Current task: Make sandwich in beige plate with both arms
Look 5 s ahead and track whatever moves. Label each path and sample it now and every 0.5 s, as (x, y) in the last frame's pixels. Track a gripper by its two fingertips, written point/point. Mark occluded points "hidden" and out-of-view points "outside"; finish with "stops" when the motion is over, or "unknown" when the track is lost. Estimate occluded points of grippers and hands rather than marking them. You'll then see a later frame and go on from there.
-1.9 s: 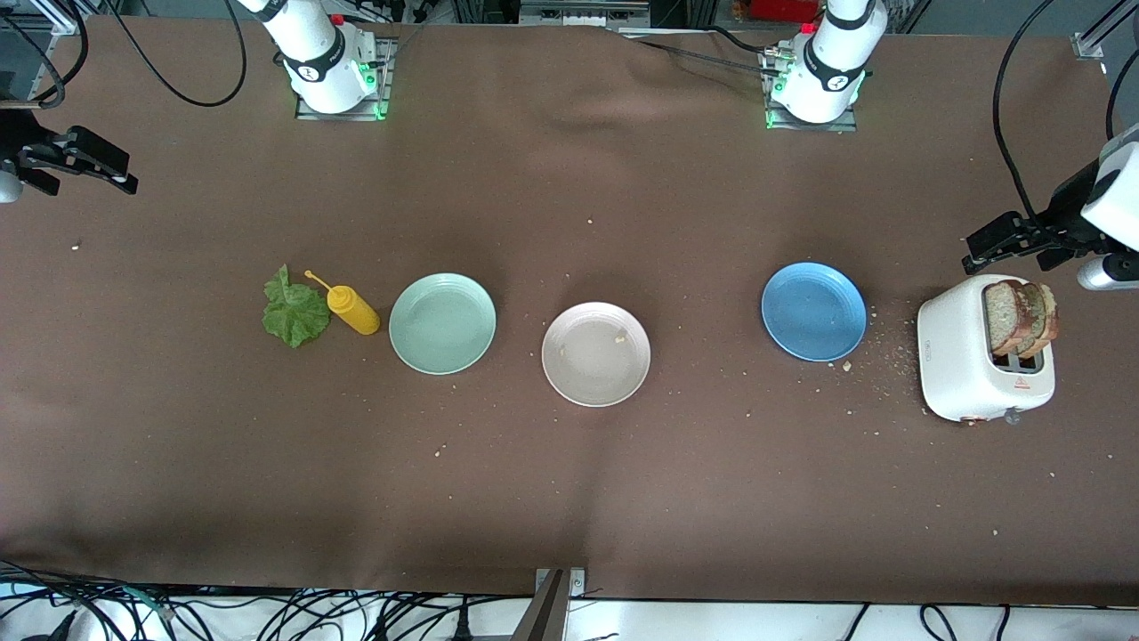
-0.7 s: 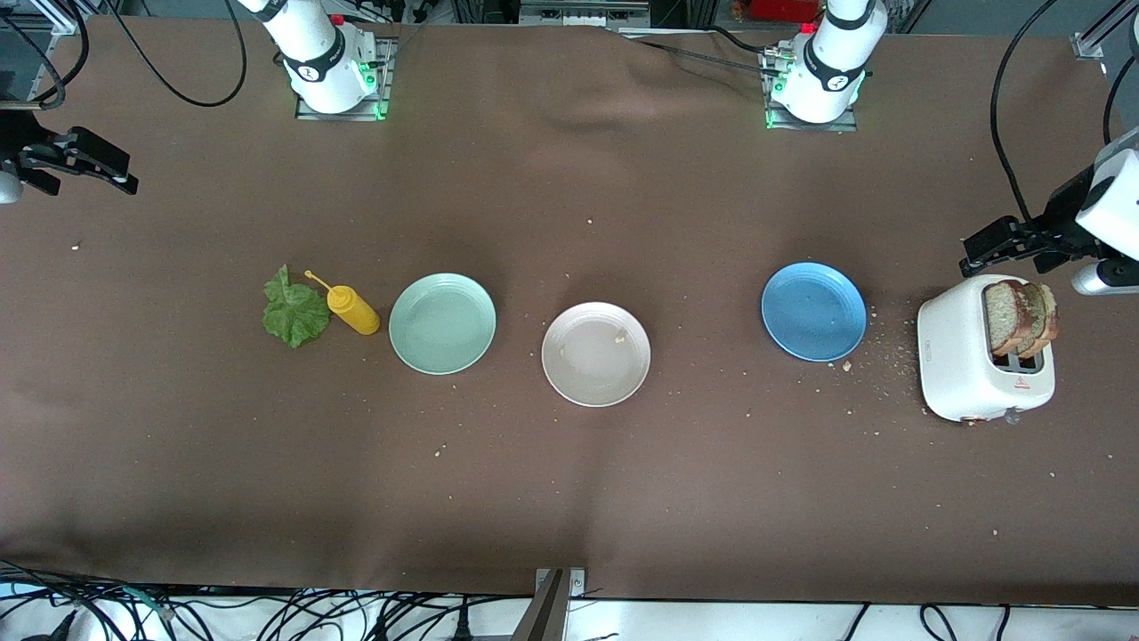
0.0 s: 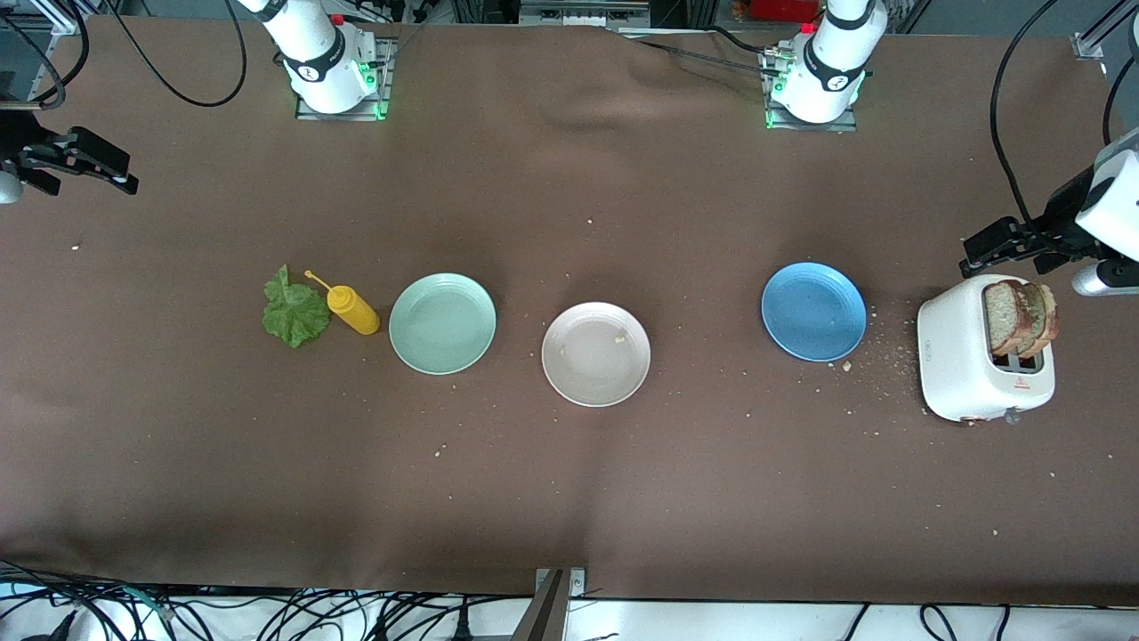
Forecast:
robot's left gripper: (964, 271)/(1033, 267) (964, 271)/(1033, 268) (963, 272)/(1032, 268) (962, 273)/(1031, 269) (962, 273)/(1030, 269) (961, 273)/(1030, 270) (961, 273)/(1030, 270) (959, 281)/(1026, 277) (959, 308)/(1021, 305) (974, 316)/(1034, 316) (978, 318)/(1035, 322)
robot's right gripper: (59, 188)/(132, 188) (59, 188)/(131, 188) (59, 188)/(131, 188) (59, 188)/(131, 188) (59, 188)/(131, 188) (69, 188)/(140, 187) (80, 195)/(149, 194) (89, 203)/(157, 197) (83, 237)/(142, 218) (135, 272)/(174, 234) (197, 307)/(216, 257)

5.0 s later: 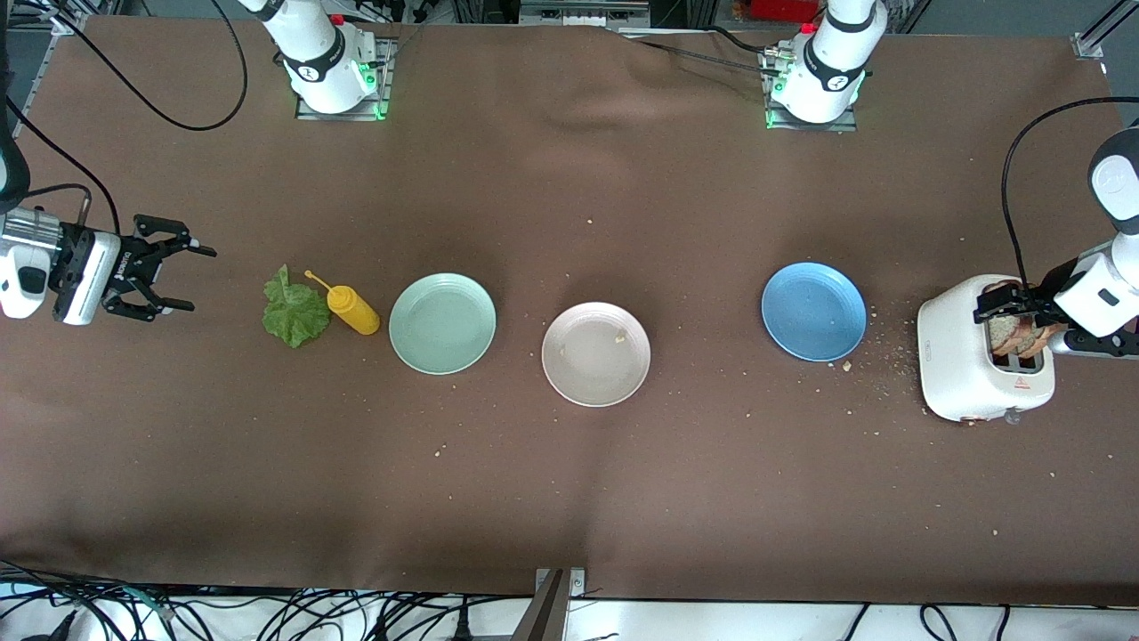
slice of bread: (1009, 319) (1009, 319) (1009, 319) (1016, 320) (1011, 320) (899, 323) (763, 326) (628, 329) (599, 329) (590, 330) (584, 331)
yellow mustard bottle: (352, 308) (352, 308) (352, 308) (352, 308) (352, 308) (351, 310) (349, 312) (347, 315) (329, 322) (308, 319) (288, 317)
robot's left gripper: (978, 318)/(1035, 322) (974, 319)/(1028, 322) (984, 313)/(1005, 315) (1006, 311)/(1012, 311) (1044, 305)/(1049, 305) (888, 315)/(891, 316) (740, 312)/(742, 313) (630, 320)/(632, 321) (610, 323)/(612, 324) (601, 324)/(603, 325) (593, 327)/(595, 327)
robot's right gripper: (193, 305)/(214, 255) (238, 317)/(245, 265) (281, 328)/(286, 279) (301, 339)/(309, 293) (328, 336)/(335, 290) (343, 337)/(350, 291) (359, 336)/(364, 295) (363, 323)/(364, 313) (344, 326)/(344, 322) (324, 325)/(324, 322) (305, 316)/(304, 313)

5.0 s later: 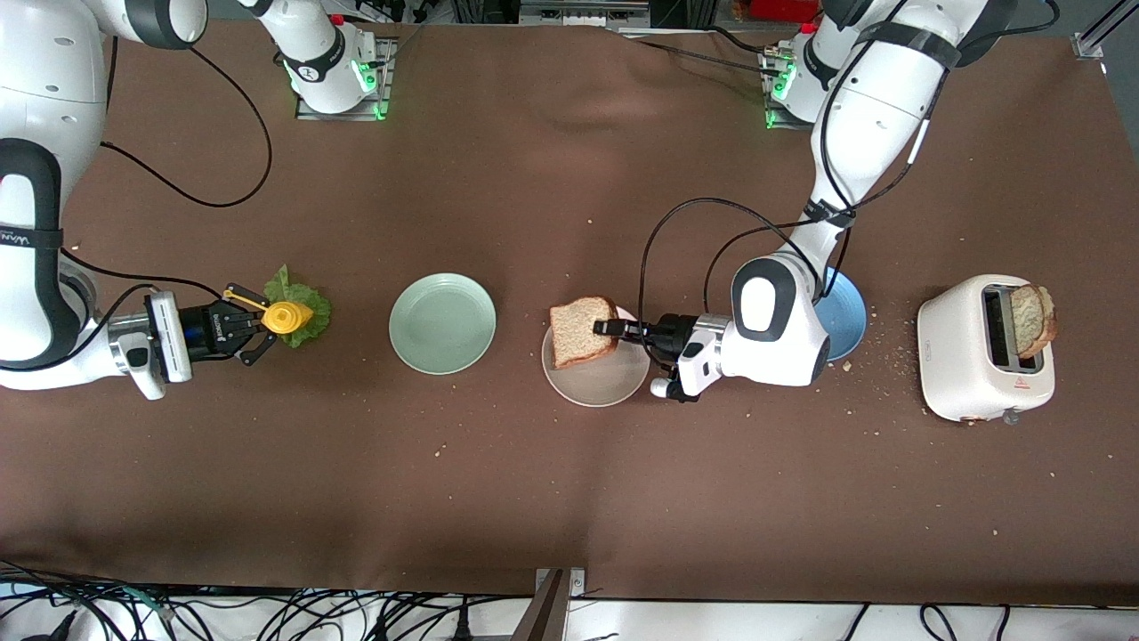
slice of bread: (584, 331) (592, 334) (612, 344) (616, 345) (616, 349) stops
yellow mustard bottle: (287, 317) (287, 317) (288, 317) (291, 317) (292, 317) (292, 317) (308, 326) (362, 340) (426, 355) (479, 345) (492, 312)
robot's left gripper: (593, 327)/(595, 327) (589, 326)/(607, 331) (609, 338)/(634, 344) (617, 343)/(642, 348) (613, 360)/(648, 363) (619, 378)/(657, 374) (649, 403)/(687, 396) (732, 419)/(775, 412) (790, 403)/(840, 400) (869, 375)/(926, 373) (925, 344)/(985, 341)
robot's right gripper: (304, 315)/(304, 313) (304, 315)/(303, 312) (306, 315)/(305, 312) (308, 315)/(308, 312) (308, 315)/(308, 312) (309, 315)/(308, 312) (318, 321)/(317, 318) (364, 340)/(364, 338) (426, 354)/(427, 352) (467, 344)/(468, 342) (499, 322)/(500, 319)

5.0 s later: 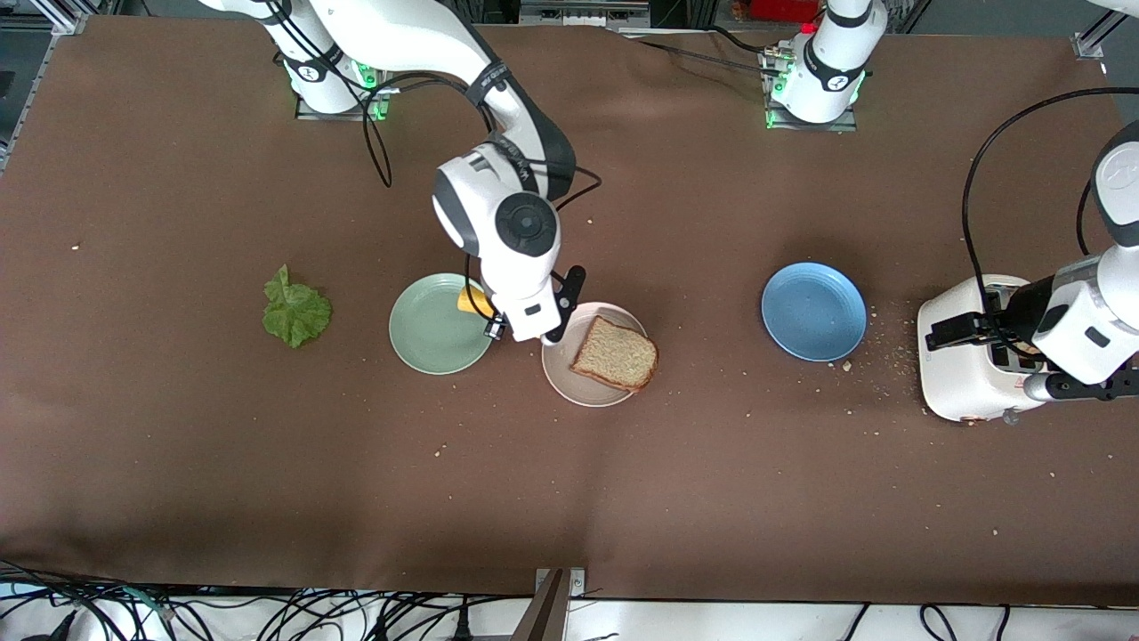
yellow mustard bottle: (493, 310) (521, 292) (521, 288) (498, 304) (473, 320) (448, 334) (401, 324) (348, 312) (345, 304) stops
robot's left gripper: (928, 343)/(989, 340) (952, 338)/(1013, 337) (952, 337)/(1013, 336) (972, 333)/(1033, 330) (940, 334)/(1000, 333) (935, 334)/(994, 334) (929, 333)/(987, 334) (916, 333)/(973, 333) stops
robot's right gripper: (501, 320)/(502, 318) (518, 302)/(519, 300) (517, 299)/(518, 297) (497, 305)/(498, 303) (467, 313)/(468, 311) (441, 331)/(442, 328) (406, 319)/(406, 316) (358, 313)/(357, 310) (355, 300)/(354, 298) stops

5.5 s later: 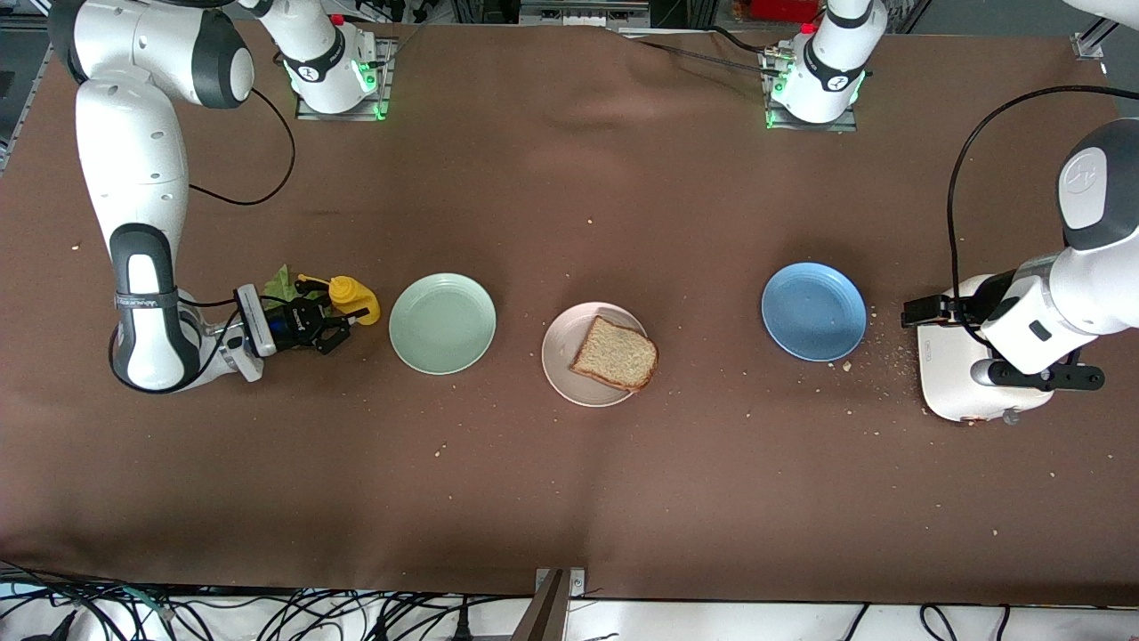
green lettuce leaf: (294, 310) (294, 310) (294, 310) (294, 310) (294, 310) (300, 304) (270, 292) (240, 280) (241, 271) (334, 273) (449, 284)
robot's left gripper: (905, 320)/(967, 324) (932, 322)/(998, 325) (949, 324)/(1014, 325) (959, 338)/(1026, 337) (998, 342)/(1066, 338) stops
robot's right gripper: (367, 308)/(360, 289) (315, 328)/(301, 284) (261, 326)/(253, 279) (247, 335)/(261, 298) (256, 334)/(276, 305) (274, 321)/(280, 312) (256, 318)/(257, 317) (202, 305)/(203, 304) (207, 256)/(208, 255) (304, 264)/(305, 262) (431, 265)/(432, 264)

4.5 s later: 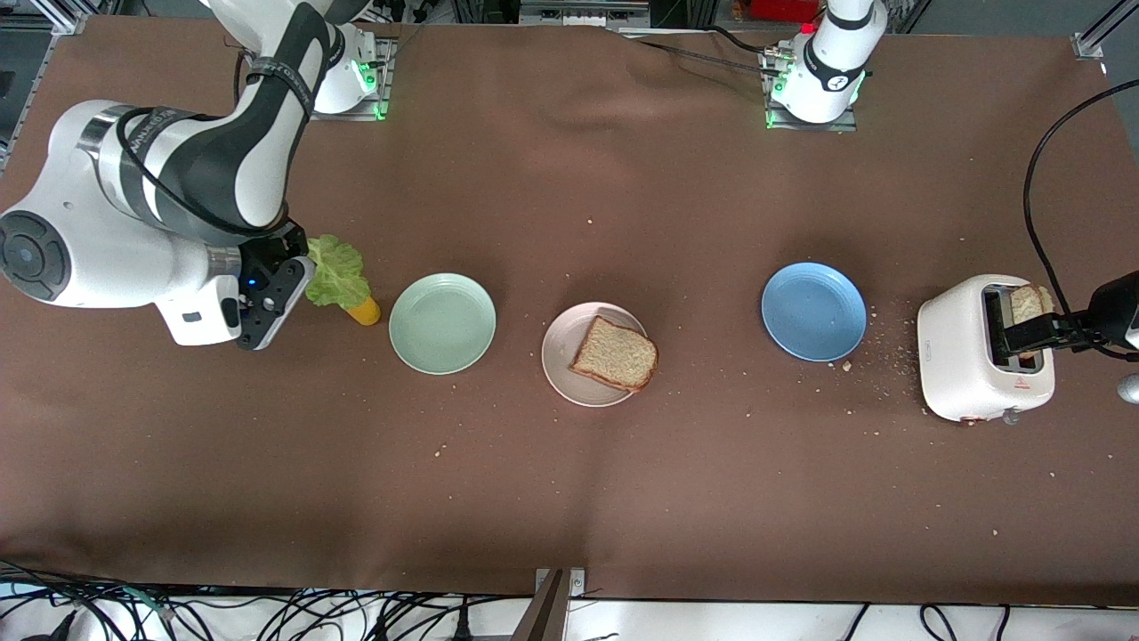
green lettuce leaf: (333, 272) (448, 284) (557, 323) (607, 333) (612, 341) (612, 348) (607, 353) stops
robot's left gripper: (1001, 350)/(1068, 345) (1002, 350)/(1068, 345) (1002, 350)/(1069, 345) (1002, 350)/(1069, 345) (1002, 350)/(1069, 345) (1008, 350)/(1074, 344) (1005, 350)/(1069, 342) (1000, 326)/(1061, 315) (991, 351)/(1046, 340) (1009, 374)/(1063, 362) (1052, 365)/(1103, 360)
robot's right gripper: (303, 264)/(304, 262) (430, 265)/(431, 264) (544, 312)/(545, 311) (592, 321)/(592, 320) (603, 330)/(608, 319) (553, 340)/(576, 294) (453, 311)/(482, 260) (418, 310)/(450, 262) (371, 309)/(409, 266) (243, 289)/(301, 258) (148, 243)/(216, 234)

